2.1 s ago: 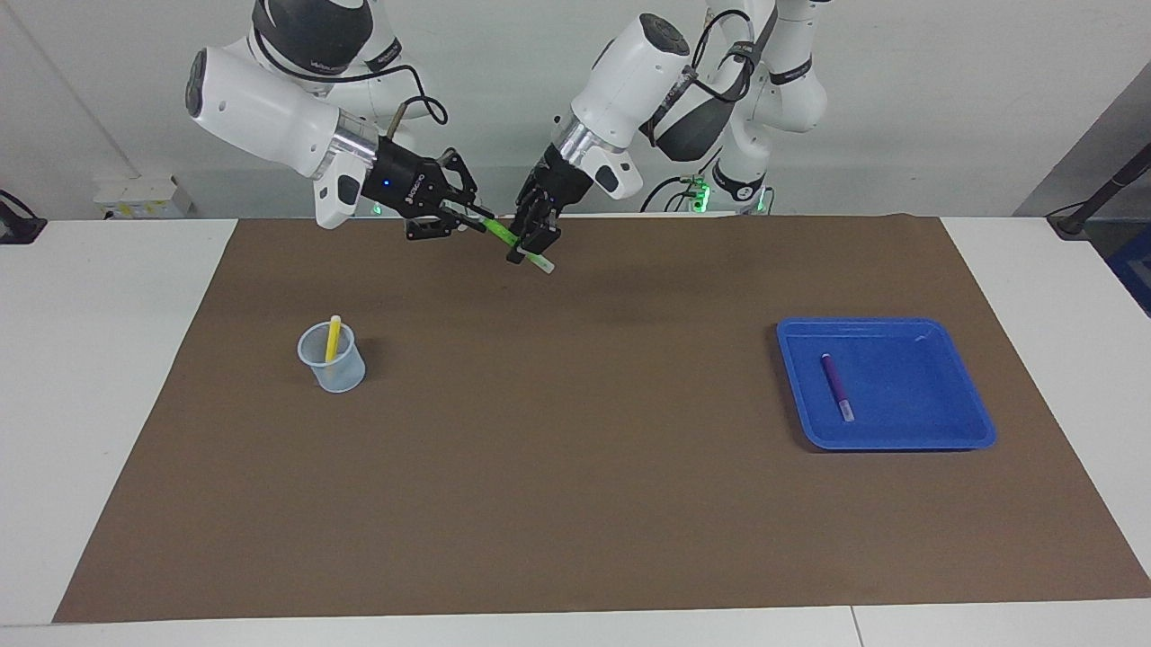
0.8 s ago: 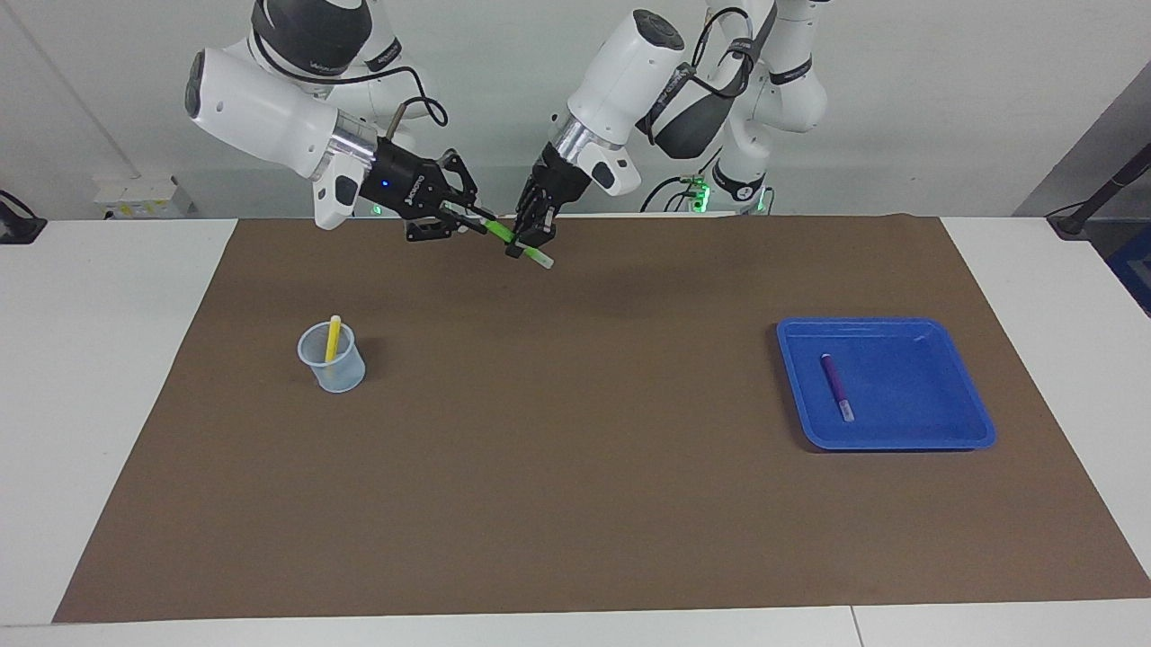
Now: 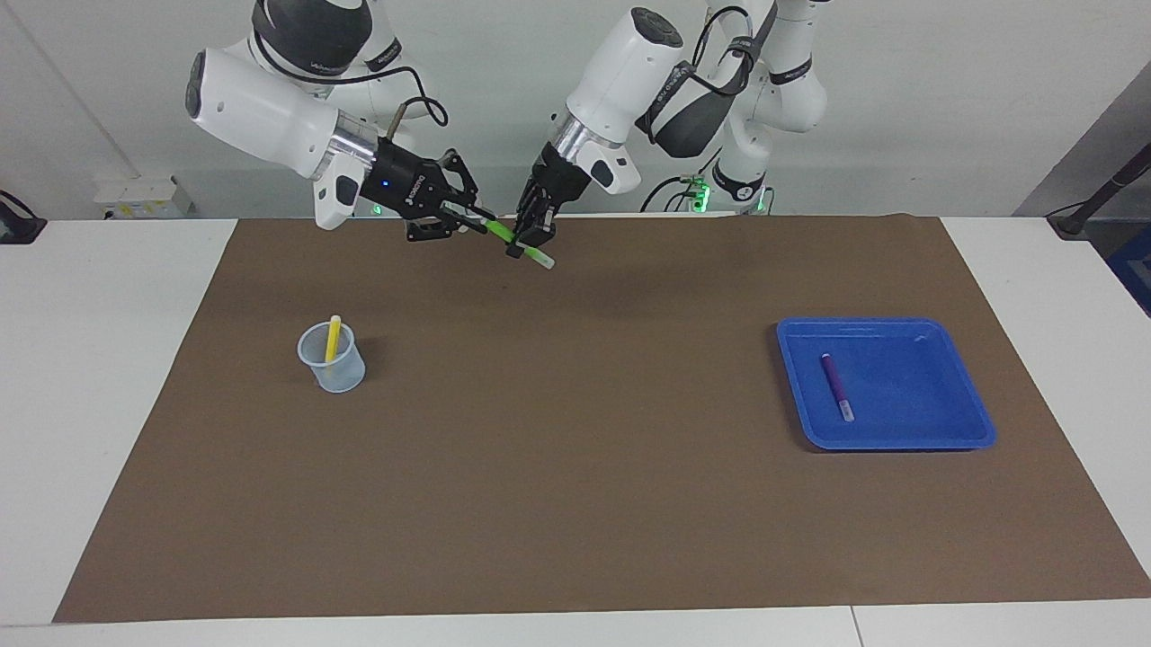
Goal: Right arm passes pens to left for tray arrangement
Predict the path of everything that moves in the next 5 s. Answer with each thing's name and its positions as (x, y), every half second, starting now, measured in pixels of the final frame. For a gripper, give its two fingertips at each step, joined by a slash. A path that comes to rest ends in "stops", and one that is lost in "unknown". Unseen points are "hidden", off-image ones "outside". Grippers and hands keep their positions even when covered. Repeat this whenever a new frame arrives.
green pen: (518, 243) (519, 243) (520, 244) (518, 243) (534, 251) (605, 278) (711, 304) (801, 309) (876, 309) (896, 331) (903, 359)
robot's left gripper: (511, 254)/(511, 247) (512, 254)/(511, 247) (514, 256)/(514, 248) (512, 254)/(512, 247) (517, 258)/(516, 250) (596, 294)/(596, 286) (706, 316)/(707, 309) (799, 320)/(802, 314) (869, 317)/(874, 313) (888, 336)/(896, 334) (893, 363)/(902, 361)
robot's right gripper: (487, 229)/(493, 218) (488, 229)/(494, 218) (490, 230)/(497, 219) (475, 244)/(505, 198) (441, 261)/(480, 216) (389, 282)/(436, 243) (341, 295)/(394, 263) (319, 307)/(373, 280) (314, 315)/(366, 291) (308, 320)/(361, 297) (317, 335)/(366, 312)

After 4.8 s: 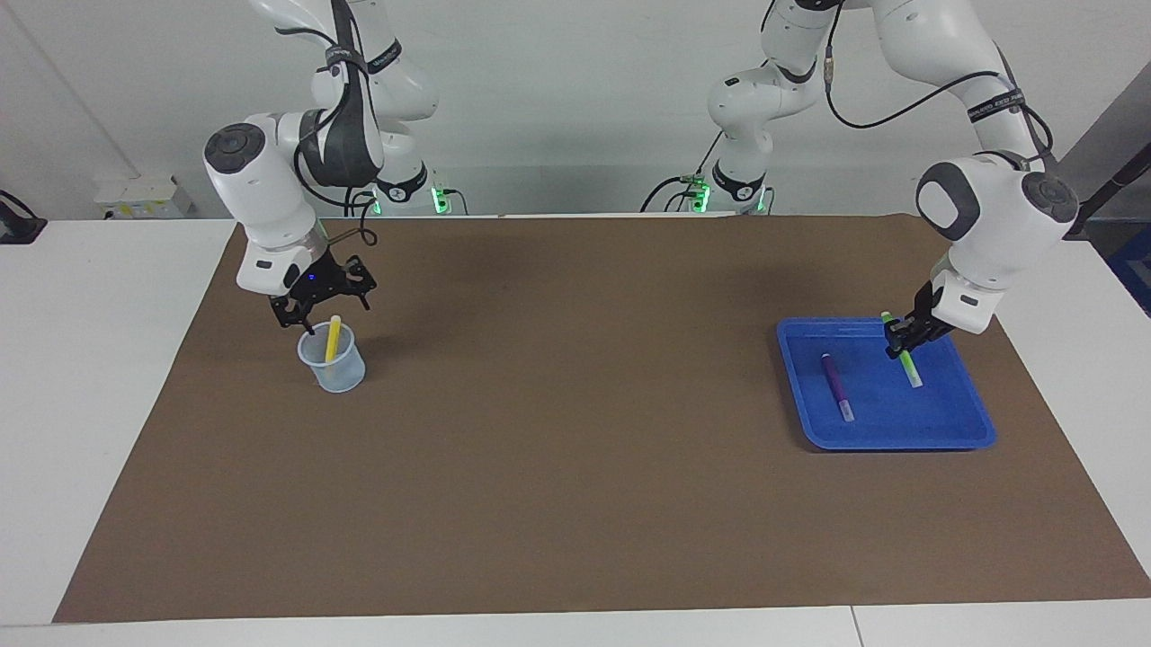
green pen: (903, 350) (903, 375) (898, 393) (896, 399) stops
robot's left gripper: (893, 355)/(902, 353) (894, 381)/(903, 379) (890, 399)/(899, 398) (889, 404)/(899, 402) (877, 403)/(918, 395) (882, 393)/(924, 381) (853, 385)/(886, 364) (807, 386)/(836, 359) (754, 383)/(781, 353) (711, 374)/(736, 342) (690, 363)/(712, 329)
robot's right gripper: (314, 331)/(365, 308) (314, 336)/(359, 315) (314, 334)/(355, 314) (321, 328)/(353, 312) (323, 326)/(344, 316) (327, 324)/(337, 319) (317, 328)/(340, 317) (315, 329)/(342, 316) (316, 329)/(342, 317) (319, 327)/(336, 319) (322, 326)/(332, 321)

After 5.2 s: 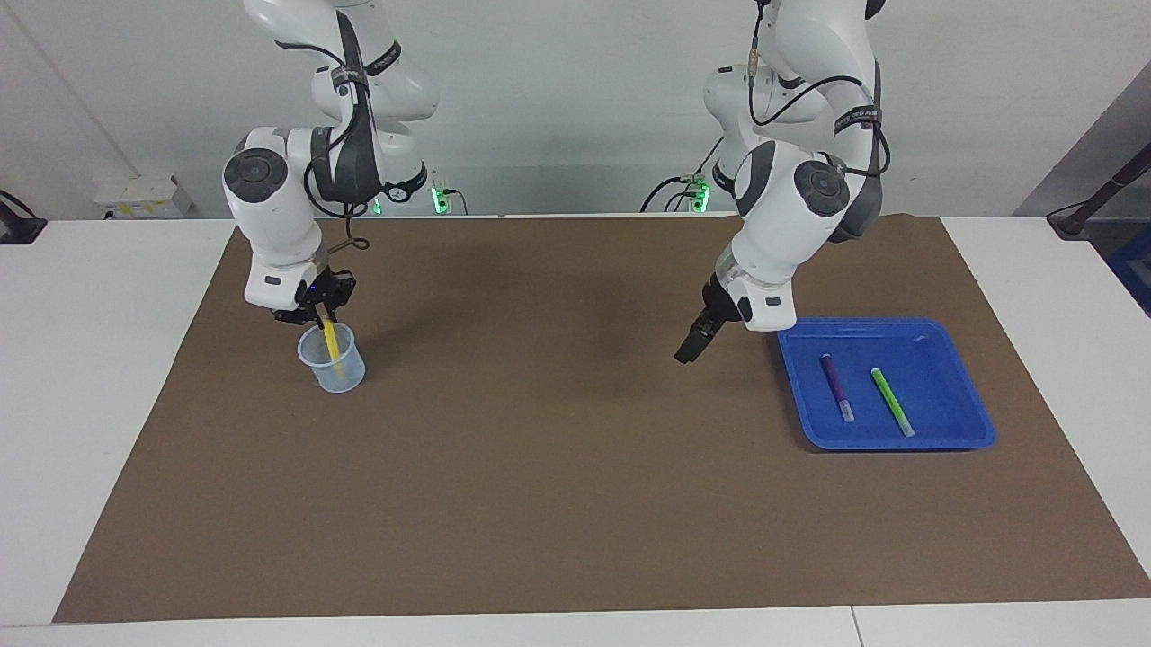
yellow pen: (334, 352) (328, 341) (310, 316) (321, 295) (365, 281) (421, 270) (479, 265) (507, 257) (520, 254) stops
robot's left gripper: (682, 360)/(703, 326) (679, 359)/(699, 324) (677, 359)/(696, 323) (667, 356)/(681, 318) (658, 356)/(664, 315) (638, 346)/(634, 301) (586, 321)/(582, 277) (556, 279)/(552, 238) (521, 261)/(518, 222) (514, 259)/(511, 224) (515, 271)/(511, 240)
robot's right gripper: (322, 326)/(332, 321) (314, 315)/(324, 311) (296, 290)/(306, 285) (293, 260)/(305, 255) (351, 253)/(361, 246) (395, 245)/(404, 237) (453, 240)/(461, 231) (479, 234)/(486, 224) (489, 231)/(497, 221) stops

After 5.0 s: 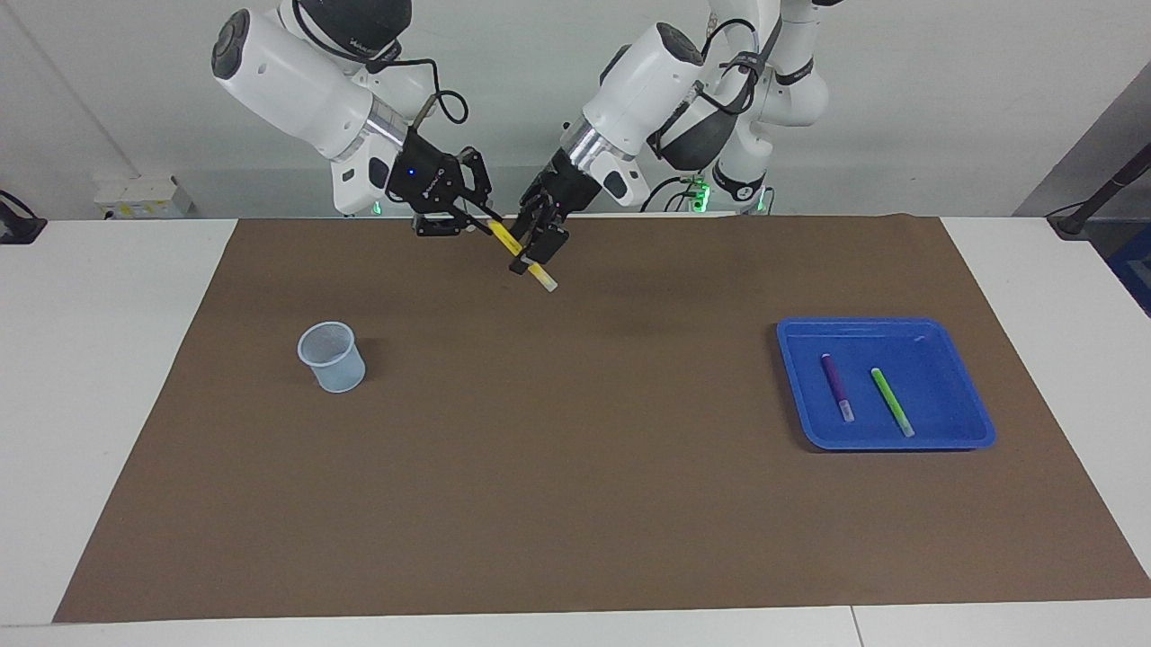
yellow pen: (522, 253) (522, 253) (522, 252) (518, 248) (518, 248) (518, 248) (527, 250) (601, 277) (712, 295) (812, 296) (906, 299)
robot's left gripper: (515, 270)/(511, 239) (515, 271)/(512, 245) (516, 268)/(516, 249) (515, 259)/(515, 251) (515, 258)/(515, 251) (515, 258)/(515, 251) (522, 262)/(522, 255) (596, 288)/(596, 280) (707, 304)/(708, 296) (821, 301)/(825, 294) (899, 303)/(907, 300)
robot's right gripper: (491, 231)/(499, 221) (491, 230)/(499, 221) (491, 230)/(499, 221) (491, 229)/(499, 220) (491, 229)/(498, 219) (487, 234)/(501, 214) (469, 245)/(506, 196) (433, 262)/(477, 218) (359, 270)/(417, 239) (297, 264)/(364, 243) (259, 264)/(330, 246)

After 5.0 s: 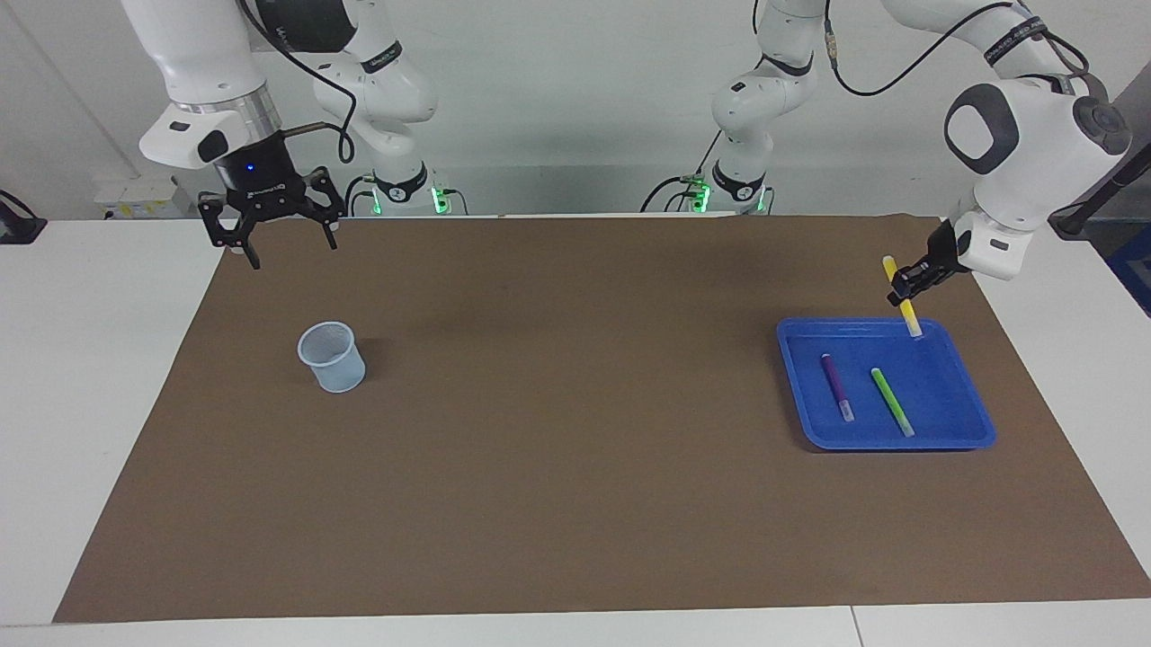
yellow pen: (903, 297) (941, 325) (937, 374) (933, 388) (927, 395) stops
robot's left gripper: (895, 301)/(903, 298) (935, 328)/(944, 327) (932, 378)/(941, 377) (927, 396)/(935, 395) (917, 396)/(947, 391) (918, 372)/(964, 365) (902, 320)/(951, 314) (885, 280)/(938, 274) (870, 239)/(922, 234) (862, 229)/(916, 227) (872, 222)/(927, 221)
robot's right gripper: (260, 264)/(330, 247) (252, 263)/(324, 246) (228, 263)/(300, 247) (238, 278)/(307, 261) (233, 274)/(302, 262) (232, 273)/(300, 263) (225, 267)/(295, 256) stops

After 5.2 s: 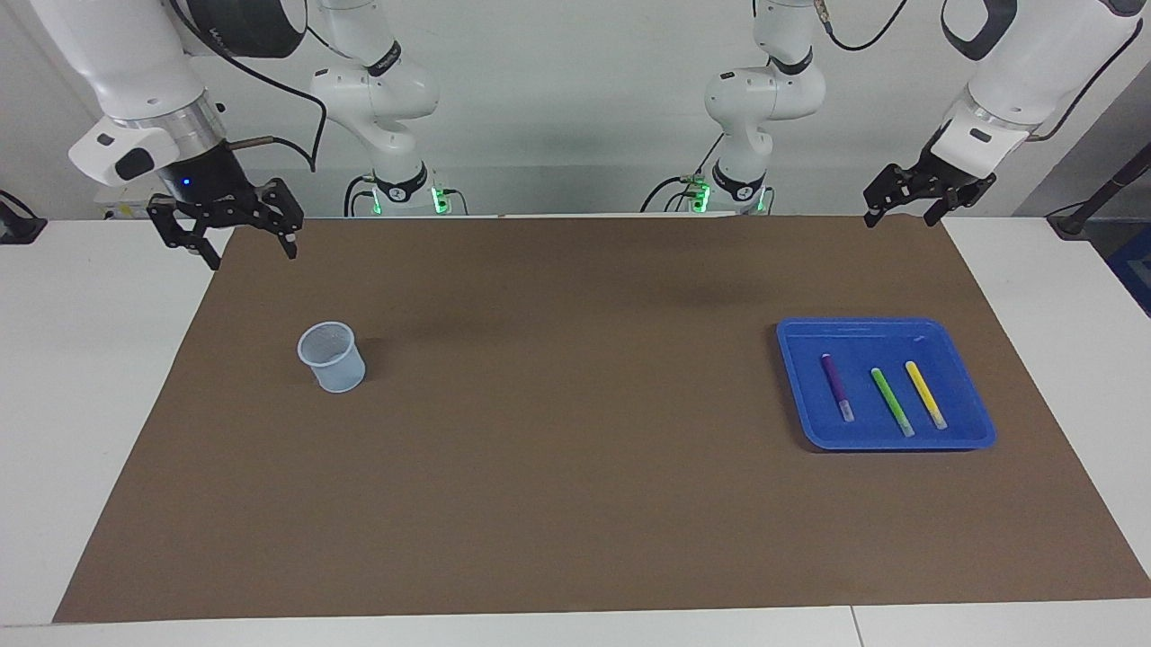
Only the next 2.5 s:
robot's left gripper: (873, 222)/(928, 220) (873, 222)/(929, 220) (877, 223)/(932, 220) (878, 224)/(933, 222) (880, 237)/(936, 235) (883, 248)/(938, 245)

